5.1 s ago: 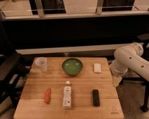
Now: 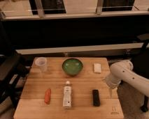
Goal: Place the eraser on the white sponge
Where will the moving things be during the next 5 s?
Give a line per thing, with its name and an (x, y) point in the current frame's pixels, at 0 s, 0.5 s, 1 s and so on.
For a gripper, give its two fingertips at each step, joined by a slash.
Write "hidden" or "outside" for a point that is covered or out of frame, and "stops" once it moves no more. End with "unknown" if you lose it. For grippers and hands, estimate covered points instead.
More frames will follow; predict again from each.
robot's right gripper: (112, 97)/(101, 82) (111, 97)/(101, 83) (110, 98)/(95, 88) (109, 101)/(92, 95) (108, 100)/(92, 93) (107, 101)/(91, 94) (106, 101)/(91, 94) (106, 101)/(91, 94) (105, 101)/(90, 93) stops

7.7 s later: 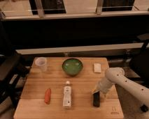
black rectangular eraser: (96, 99) (97, 98) (98, 97) (99, 96) (100, 96) (101, 94) (101, 90) (100, 87) (100, 83) (100, 81) (99, 79)
robot's right gripper: (100, 99)/(92, 94) (97, 96)/(96, 95) (98, 94)/(97, 94) (101, 93)/(97, 90) (104, 95)/(100, 91) (105, 93)/(101, 90) (103, 89)/(100, 86) (103, 86)/(100, 83) (104, 83)/(101, 79) (104, 81)/(101, 77) (102, 79)/(100, 76)

